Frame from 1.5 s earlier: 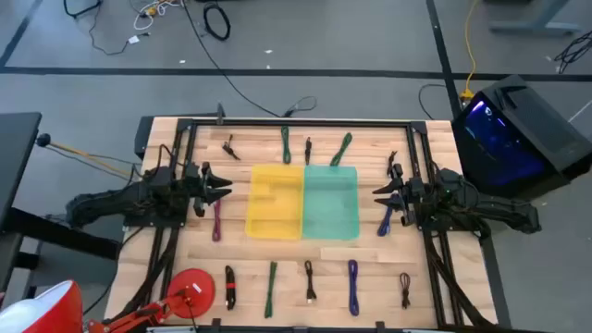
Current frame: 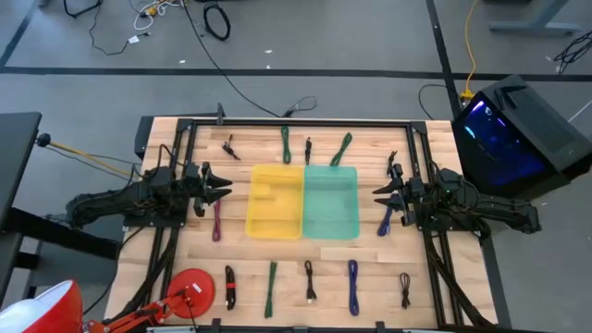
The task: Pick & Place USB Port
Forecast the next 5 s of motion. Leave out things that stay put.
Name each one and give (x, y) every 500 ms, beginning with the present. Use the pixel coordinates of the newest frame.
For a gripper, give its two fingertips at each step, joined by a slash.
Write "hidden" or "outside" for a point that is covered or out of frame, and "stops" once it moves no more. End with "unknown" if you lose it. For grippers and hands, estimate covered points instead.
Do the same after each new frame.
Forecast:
maroon coiled cable: (216, 218) (216, 218) (216, 218) (216, 218) (216, 218) (216, 218) (216, 218) (216, 218) (216, 218) (219, 215) (226, 205)
robot's left gripper: (233, 183)/(232, 190) (233, 183)/(232, 190) (231, 171)/(231, 177) (226, 160)/(226, 161) (228, 165)/(226, 166) (220, 156)/(224, 160) (215, 191)/(221, 193) (209, 213)/(221, 214) (212, 217)/(225, 216) (217, 212)/(224, 211) (228, 216)/(229, 216)
robot's right gripper: (374, 200)/(373, 193) (374, 200)/(373, 193) (374, 200)/(373, 193) (380, 188)/(379, 181) (413, 159)/(411, 153) (423, 141)/(421, 136) (442, 136)/(440, 132) stops

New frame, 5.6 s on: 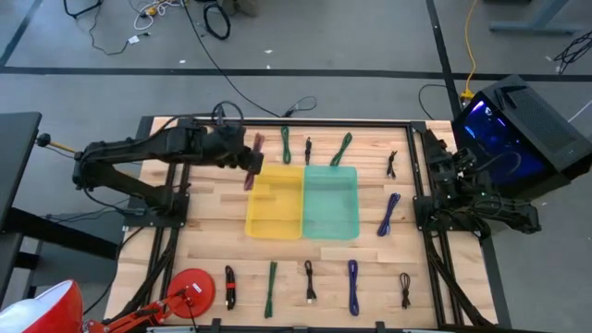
maroon coiled cable: (253, 162) (274, 175) (270, 191) (272, 191) (278, 193) stops
robot's left gripper: (258, 155)/(259, 155) (279, 169)/(279, 169) (270, 183)/(271, 183) (269, 185)/(274, 184) (270, 172)/(276, 171) (264, 129)/(269, 129) (279, 118)/(285, 118) (281, 136)/(288, 137) (280, 143)/(288, 144) (283, 147)/(290, 148) (286, 150)/(286, 150)
robot's right gripper: (427, 134)/(426, 131) (418, 132)/(418, 127) (401, 122)/(404, 117) (396, 122)/(399, 118) (398, 120)/(401, 116) (390, 120)/(393, 116) stops

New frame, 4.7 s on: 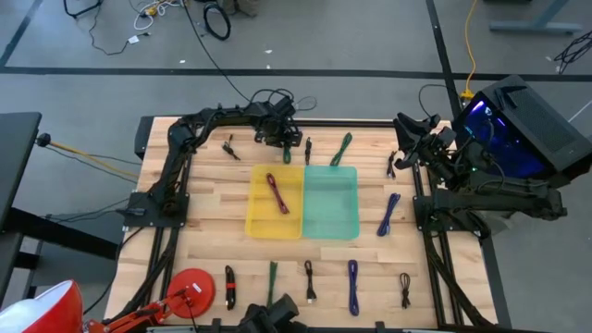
green coiled cable: (286, 145) (283, 145) (270, 143) (261, 151) (266, 192) (268, 197) (270, 203) stops
robot's left gripper: (283, 149)/(291, 149) (284, 147)/(285, 147) (275, 118)/(276, 119) (265, 159)/(266, 159) (265, 197)/(266, 197) (267, 198)/(270, 197) (269, 181)/(275, 180) (279, 155)/(283, 155) (275, 144)/(278, 144) (275, 149)/(277, 149) (275, 152)/(276, 153)
robot's right gripper: (392, 120)/(396, 114) (393, 118)/(397, 113) (395, 113)/(400, 109) (397, 110)/(402, 107) (398, 110)/(403, 106) (396, 111)/(401, 107) (374, 124)/(378, 120) (356, 132)/(360, 127) (341, 142)/(346, 140) (329, 144)/(340, 143) (335, 154)/(347, 153)

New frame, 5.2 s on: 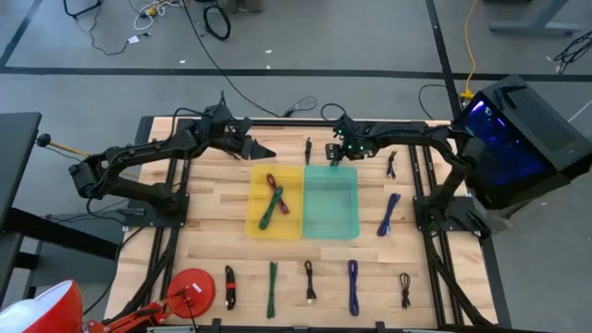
green coiled cable: (341, 150) (340, 150) (337, 150) (334, 151) (329, 116) (307, 111) (297, 119) (286, 126) (284, 129) (277, 137) (274, 168)
robot's left gripper: (275, 153)/(276, 154) (275, 153)/(275, 153) (274, 151)/(275, 152) (274, 150)/(275, 151) (276, 142)/(276, 143) (278, 115)/(276, 120) (280, 106)/(280, 112) (283, 111)/(283, 117) (284, 115)/(283, 116) (277, 125)/(278, 126) (275, 158)/(276, 159)
robot's right gripper: (335, 157)/(346, 156) (334, 154)/(345, 154) (331, 153)/(340, 154) (333, 156)/(333, 156) (332, 121)/(332, 121) (308, 111)/(308, 111) (298, 126)/(298, 126) (289, 134)/(289, 134) (287, 136)/(287, 136) (304, 117)/(306, 113) (328, 94)/(331, 90)

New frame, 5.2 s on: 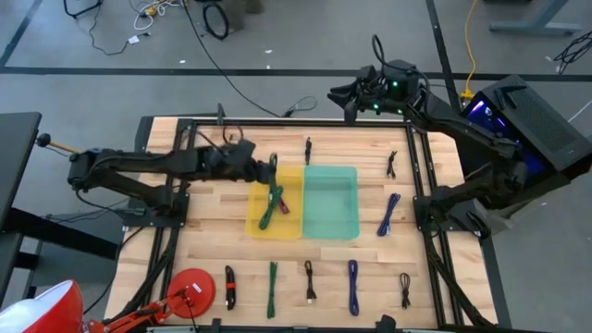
green coiled cable: (273, 180) (275, 203) (275, 210) stops
blue coiled cable: (388, 215) (388, 215) (388, 215) (388, 215) (388, 215) (388, 215) (388, 215) (388, 215) (387, 215) (376, 176) (346, 127)
robot's left gripper: (275, 170)/(276, 170) (277, 193)/(279, 193) (274, 183)/(284, 184) (269, 150)/(276, 154) (266, 149)/(272, 154) (266, 149)/(271, 154) (266, 149)/(271, 154) (266, 149)/(271, 154) (266, 148)/(271, 154) (271, 145)/(275, 150) (282, 122)/(281, 127)
robot's right gripper: (328, 95)/(331, 91) (328, 106)/(331, 101) (336, 125)/(338, 121) (369, 160)/(373, 157) (382, 200)/(389, 198) (384, 221)/(391, 221) (381, 220)/(393, 221) (379, 216)/(390, 219) (386, 219)/(387, 219) (374, 183)/(374, 183) (342, 123)/(342, 123)

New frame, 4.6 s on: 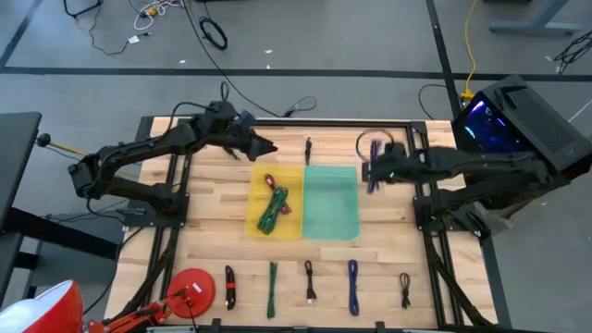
blue coiled cable: (374, 166) (339, 117) (290, 138) (278, 140) (278, 143) (274, 169) (275, 189) (281, 201) (287, 200) (293, 200) (296, 200)
robot's left gripper: (274, 143)/(277, 148) (281, 116)/(280, 121) (282, 115)/(280, 121) (285, 126)/(284, 128) (286, 131)/(286, 132) (284, 162)/(284, 162) (282, 179)/(283, 179) (285, 190)/(285, 190) (279, 186)/(288, 186) (280, 187)/(290, 186) (264, 246)/(274, 243)
robot's right gripper: (371, 170)/(372, 170) (333, 124)/(333, 124) (289, 144)/(289, 144) (278, 146)/(278, 146) (284, 144)/(285, 140) (318, 111)/(321, 106) (327, 106)/(330, 101) (328, 116)/(331, 109) (329, 116)/(331, 109) (330, 111)/(333, 104) (334, 105)/(337, 98)

